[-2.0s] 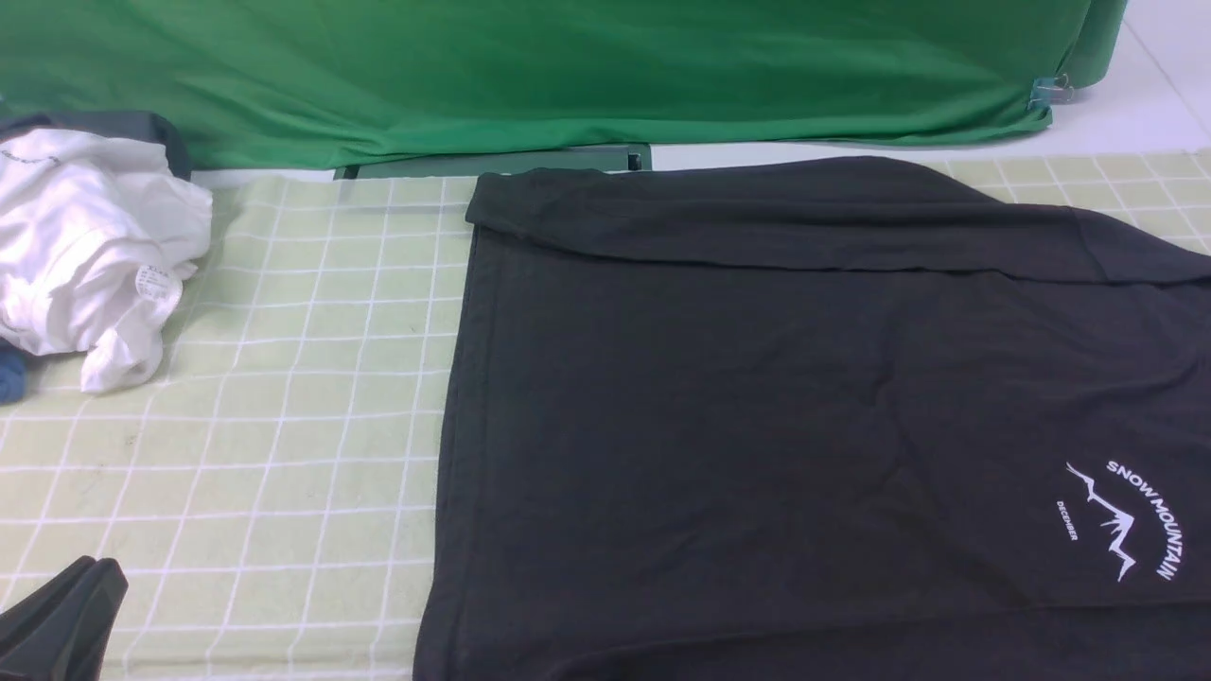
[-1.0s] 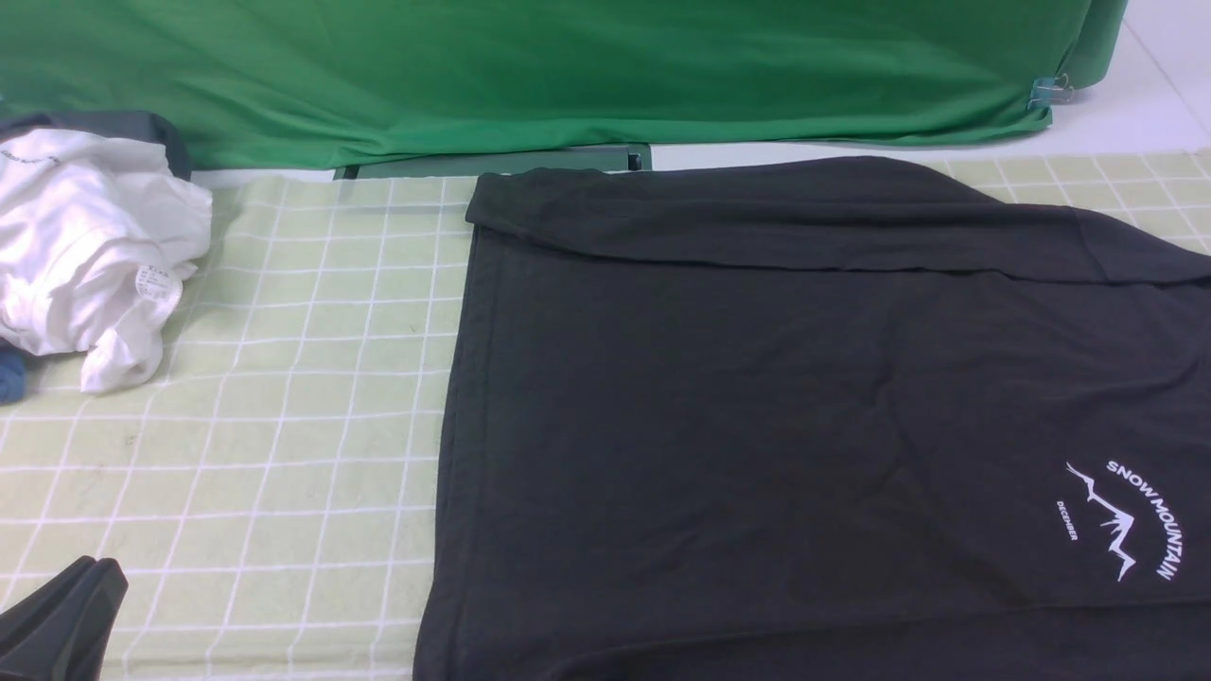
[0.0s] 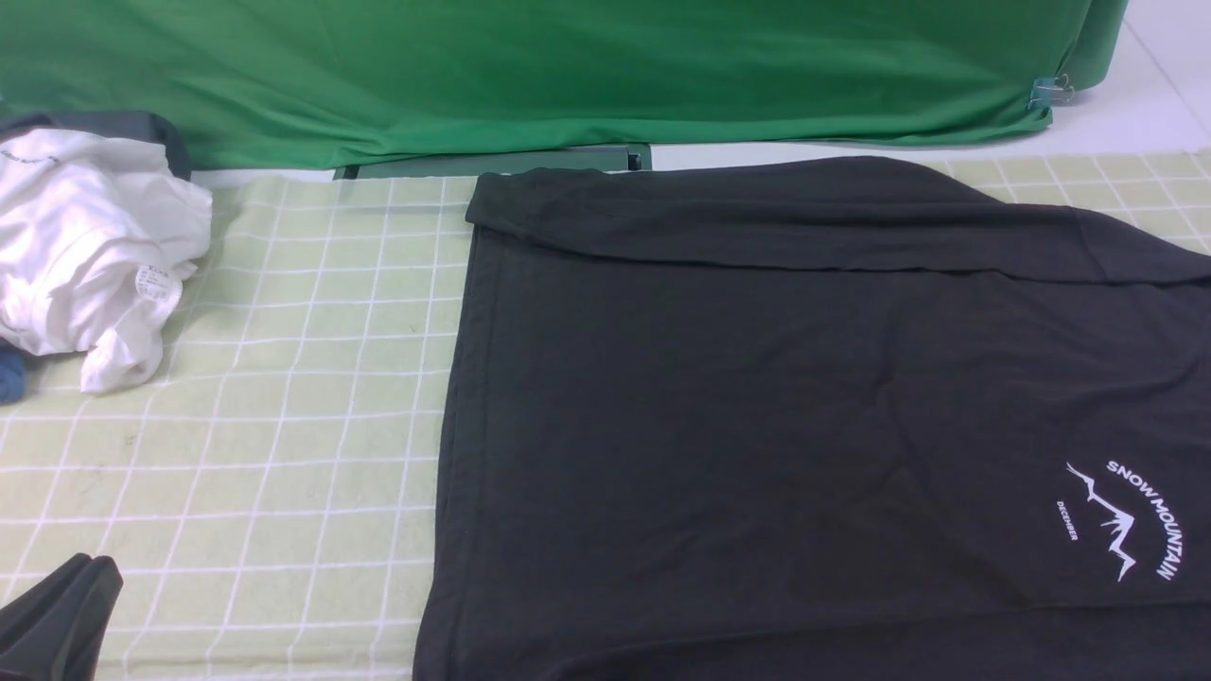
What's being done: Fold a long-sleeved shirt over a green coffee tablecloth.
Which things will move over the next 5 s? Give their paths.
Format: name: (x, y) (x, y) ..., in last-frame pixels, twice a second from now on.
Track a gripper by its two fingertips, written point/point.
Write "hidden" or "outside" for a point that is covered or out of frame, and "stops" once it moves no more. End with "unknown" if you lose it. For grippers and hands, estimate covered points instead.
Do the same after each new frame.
robot's left gripper: (84, 576)/(92, 578) (61, 521)/(61, 518) outside outside (428, 609)/(432, 608) outside outside outside outside outside outside

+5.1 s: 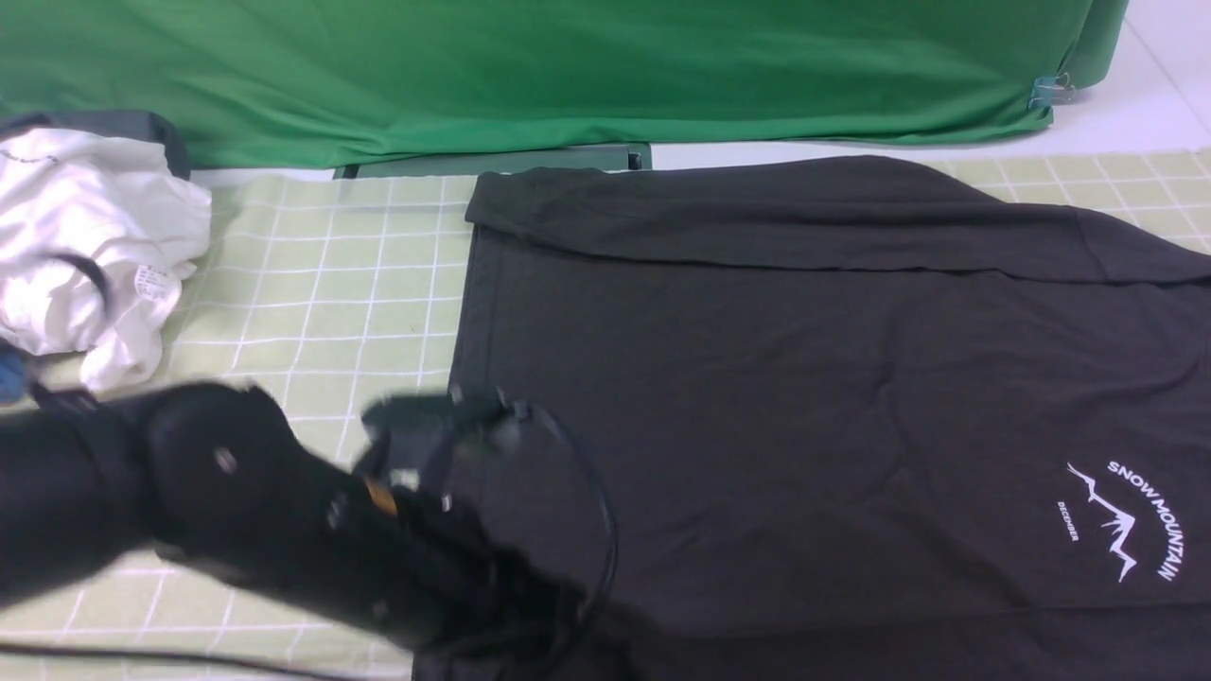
robot's left gripper: (543, 629)/(547, 630) (512, 390)/(516, 390) (496, 341)/(499, 340) (509, 306)/(520, 304) (460, 195)/(506, 164) (481, 243)/(512, 203) (462, 224)/(488, 183) (468, 211)/(484, 189) (477, 217)/(490, 199) (528, 30)/(529, 28) (532, 44)/(534, 42)

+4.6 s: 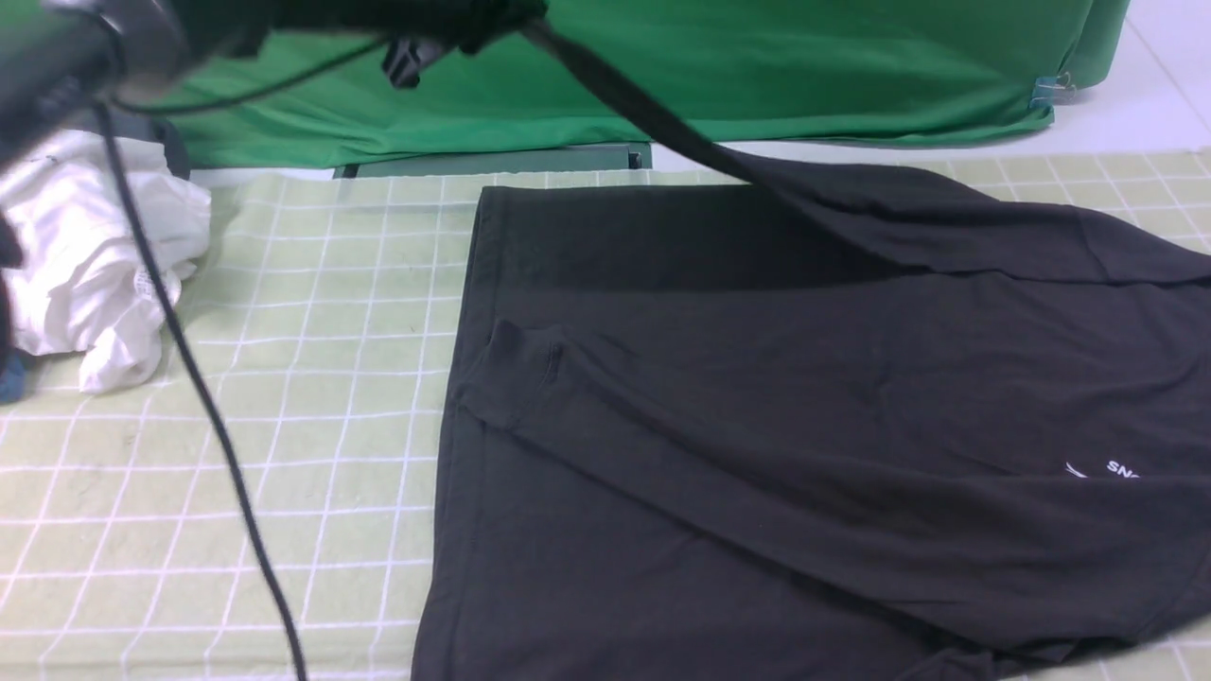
black long-sleeved shirt: (829, 428) (826, 435) (823, 443) (823, 443) (823, 443) (823, 443) (823, 443) (823, 443) (822, 446) stops
robot's left gripper: outside (528, 123)/(530, 122) (491, 455)/(494, 454) (437, 395)/(481, 387) (386, 657)/(451, 658) outside outside outside outside outside outside
robot's right gripper: outside outside outside outside outside outside outside outside outside/(1034, 641) outside/(1027, 647) outside/(1014, 679)

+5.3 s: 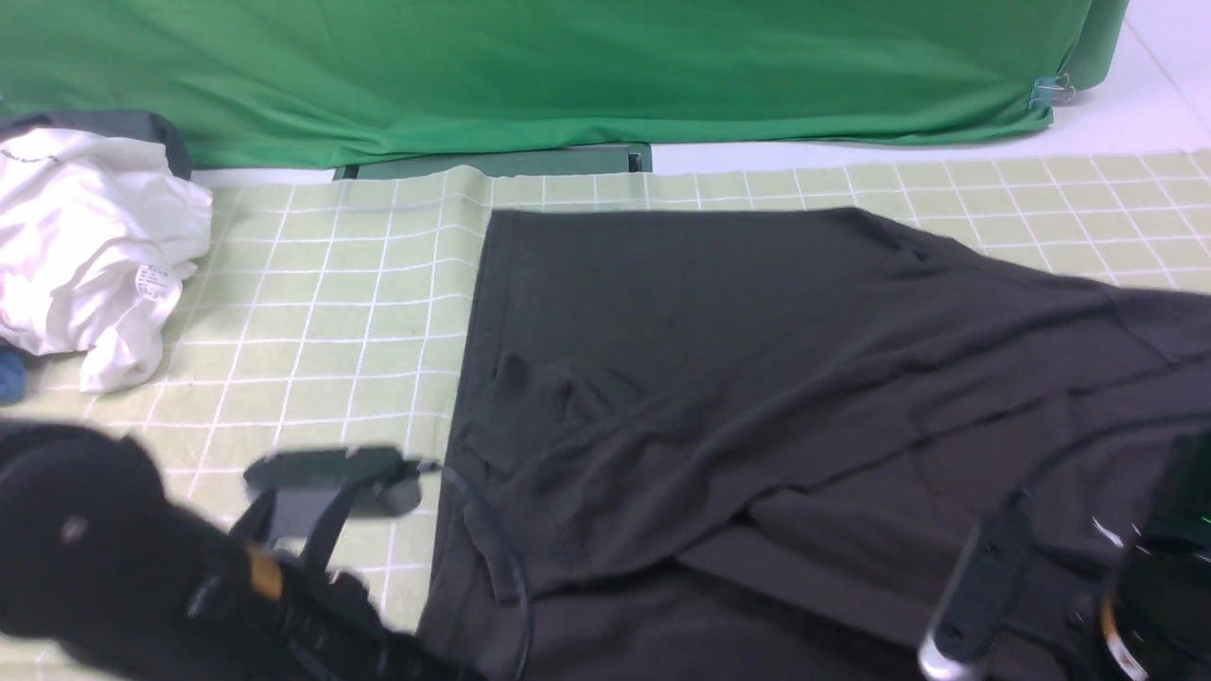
black long-sleeved shirt: (825, 465) (827, 474) (817, 429) (814, 392) (806, 348) (805, 349) (804, 350) (804, 350) (804, 350) (804, 350) (793, 337)
robot's left gripper: outside (456, 673)/(461, 673) (498, 390)/(502, 388) (506, 267)/(509, 265) (467, 238)/(470, 236) (457, 232)/(467, 227) (442, 69)/(501, 44) (441, 133)/(453, 132) (459, 239)/(499, 234) (470, 264)/(497, 261) (488, 170)/(491, 169)
robot's right gripper: outside outside (1015, 425)/(1022, 420) (929, 281)/(936, 277) (870, 235)/(876, 231) (846, 225)/(876, 205) (974, 52)/(982, 48) outside outside outside outside

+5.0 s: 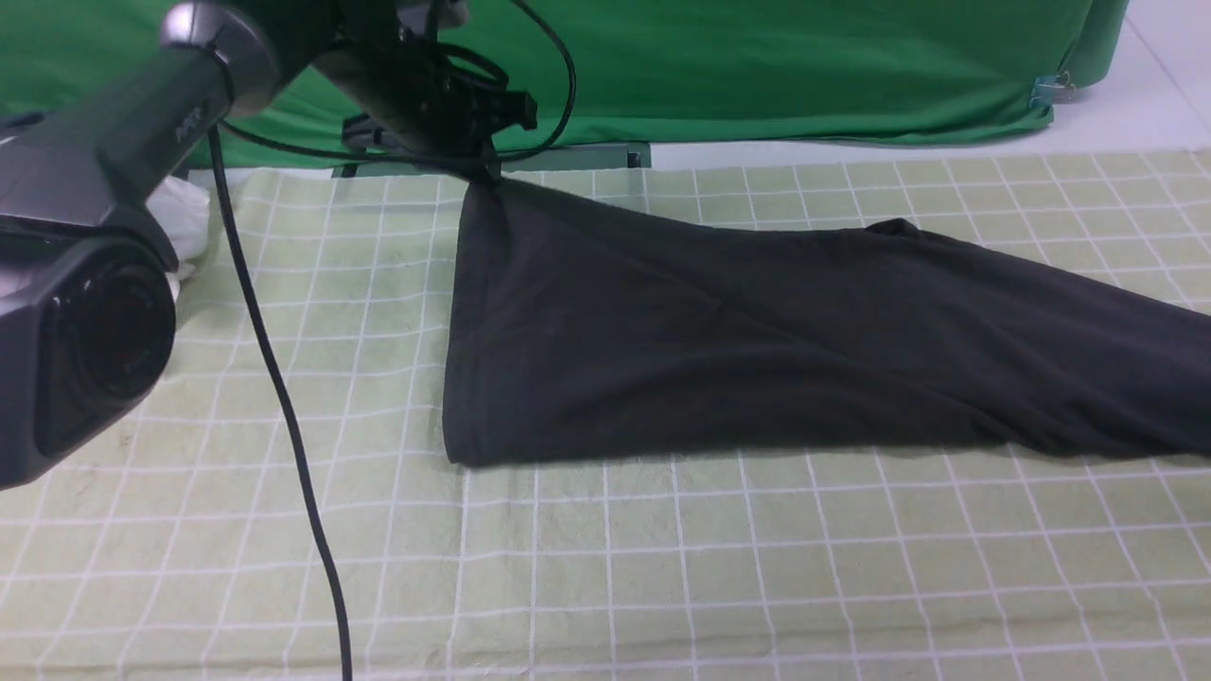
robot's left gripper: (488, 170)/(491, 169) (468, 187)/(491, 185) (429, 109)/(497, 102) (467, 146)/(511, 139) (471, 145)/(510, 138) (460, 106)/(501, 98) (417, 370)/(469, 367) (454, 438)/(523, 432) (492, 455)/(518, 454) (501, 448)/(510, 448) (470, 443)/(480, 444)

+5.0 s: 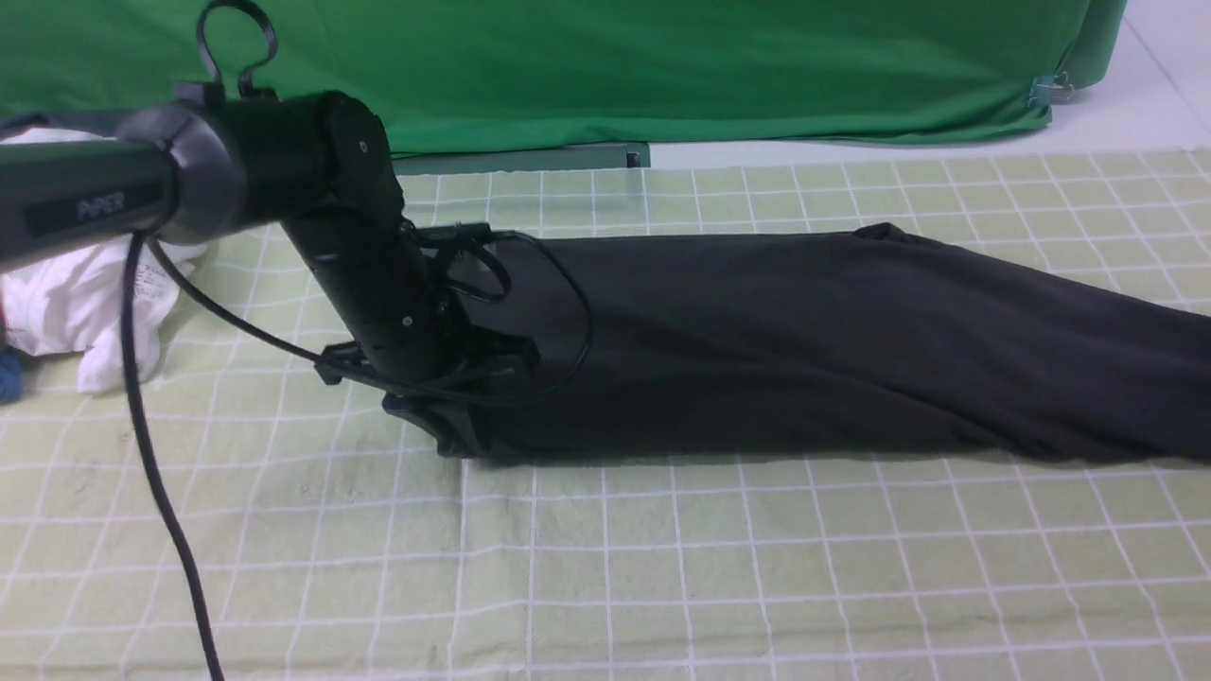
black long-sleeved shirt: (791, 350) (770, 427) (749, 477) (741, 491) (738, 494) (672, 481) (598, 486) (575, 492) stops
robot's left gripper: (470, 443)/(480, 444) (408, 550)/(418, 550) (363, 582)/(374, 583) (344, 608)/(372, 610) (309, 425)/(375, 434) (267, 315)/(269, 314) (261, 299)/(262, 299) (260, 289)/(262, 289) (259, 270)/(261, 270) stops
robot's right gripper: outside outside outside outside outside (879, 246)/(883, 247) (424, 361)/(430, 361) (336, 396)/(376, 395) (446, 321)/(471, 313) (1005, 101)/(1007, 100) outside

